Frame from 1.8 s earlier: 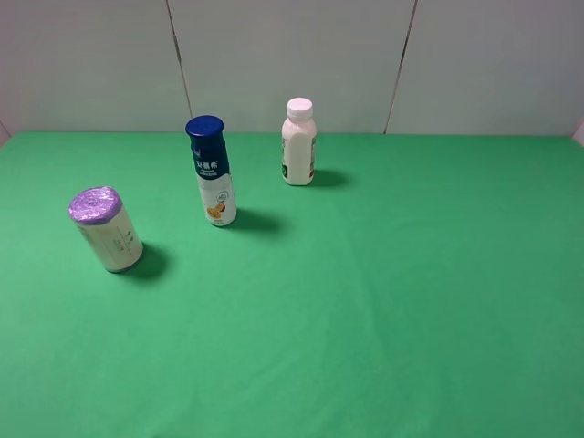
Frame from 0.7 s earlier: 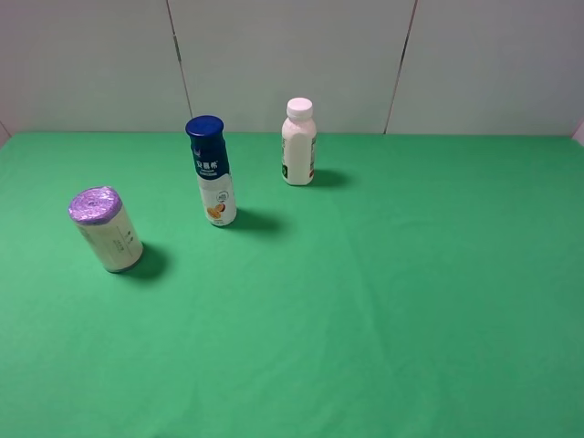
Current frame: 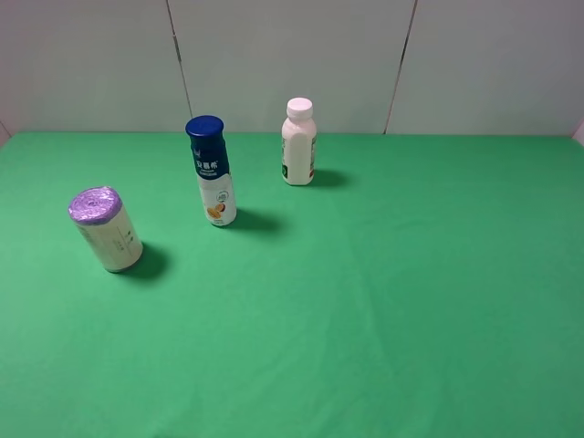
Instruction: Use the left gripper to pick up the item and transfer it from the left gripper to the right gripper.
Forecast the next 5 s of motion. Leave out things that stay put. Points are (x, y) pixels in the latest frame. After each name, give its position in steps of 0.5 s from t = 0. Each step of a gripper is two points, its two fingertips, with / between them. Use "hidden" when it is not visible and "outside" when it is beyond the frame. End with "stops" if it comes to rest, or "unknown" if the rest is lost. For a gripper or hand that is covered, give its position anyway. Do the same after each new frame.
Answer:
purple bag roll with white label: (107, 230) (107, 230) (107, 230) (107, 230) (107, 230) (107, 230) (107, 230) (100, 217) (72, 198) (39, 184) (50, 182)
left gripper: outside outside (68, 212)/(0, 203) (112, 225)/(36, 214) (125, 231)/(54, 220) (127, 235)/(65, 224) (129, 238)/(75, 227) (124, 225)/(70, 214) (99, 203)/(40, 192) (67, 188)/(9, 177) (80, 191)/(22, 179)

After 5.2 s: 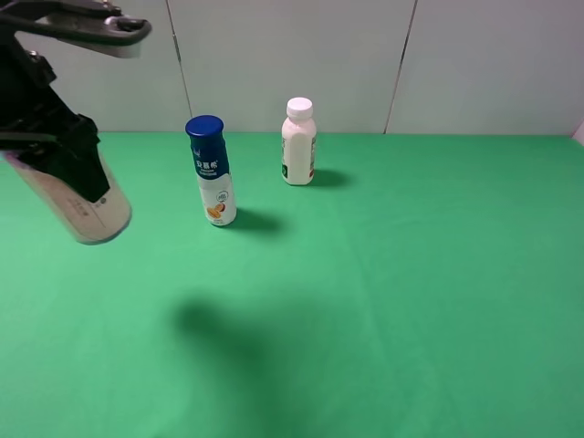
purple bag roll with white label: (66, 186) (145, 177) (224, 186) (296, 165) (378, 192) (431, 181) (463, 166) stops
left gripper: (99, 199)/(38, 185) (175, 188)/(122, 174) (250, 194)/(205, 178) (314, 171)/(276, 157) (398, 202)/(361, 183) (453, 191)/(415, 172) (487, 181)/(445, 161) (492, 179)/(449, 159) (493, 178)/(450, 158) (495, 176)/(450, 156) (497, 169)/(438, 149)
right gripper: outside outside (565, 195)/(582, 155) (515, 181)/(582, 136) (468, 207)/(533, 159) (461, 214)/(524, 153) (455, 219)/(515, 149) (449, 217)/(506, 151) (443, 214)/(496, 154) (438, 212)/(488, 157) (440, 214)/(489, 159)

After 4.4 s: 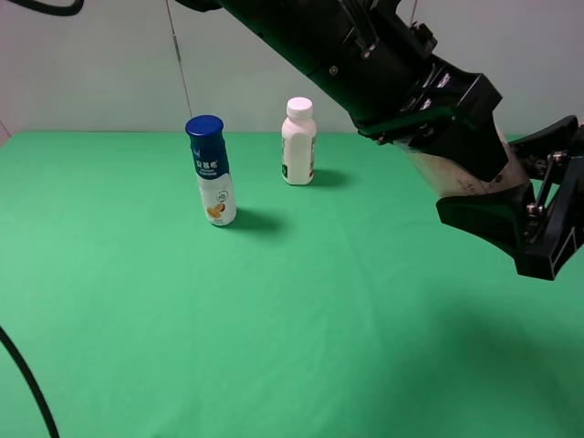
purple bag roll with white label: (469, 162) (466, 164) (463, 167) (460, 168) (459, 168) (458, 168) (457, 168) (457, 168) (457, 167) (455, 169) (458, 179)
left gripper: (495, 177)/(452, 157) (497, 170)/(439, 150) (499, 162)/(427, 143) (445, 133)/(369, 122) (329, 104)/(264, 95) (209, 95)/(145, 81) (103, 136)/(31, 120) outside outside outside outside
right gripper: (438, 212)/(488, 157) (439, 214)/(489, 159) (441, 216)/(490, 161) (442, 217)/(491, 162) (442, 217)/(491, 162) (442, 217)/(491, 162) (442, 217)/(491, 162) (442, 216)/(491, 163) (442, 216)/(491, 164) (440, 216)/(489, 169) (443, 221)/(491, 180)

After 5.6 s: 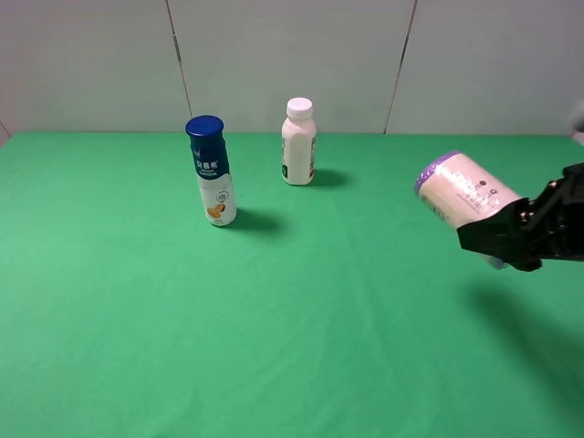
purple bag roll with white label: (474, 208) (446, 219) (437, 217) (435, 228) (433, 238) (432, 244) stops
right gripper: (459, 238)/(501, 208) (434, 242)/(464, 217) (424, 237)/(453, 214) (421, 239)/(455, 213) (417, 240)/(458, 211) (422, 234)/(466, 203) (453, 226)/(504, 191) (485, 228)/(543, 190) outside outside outside

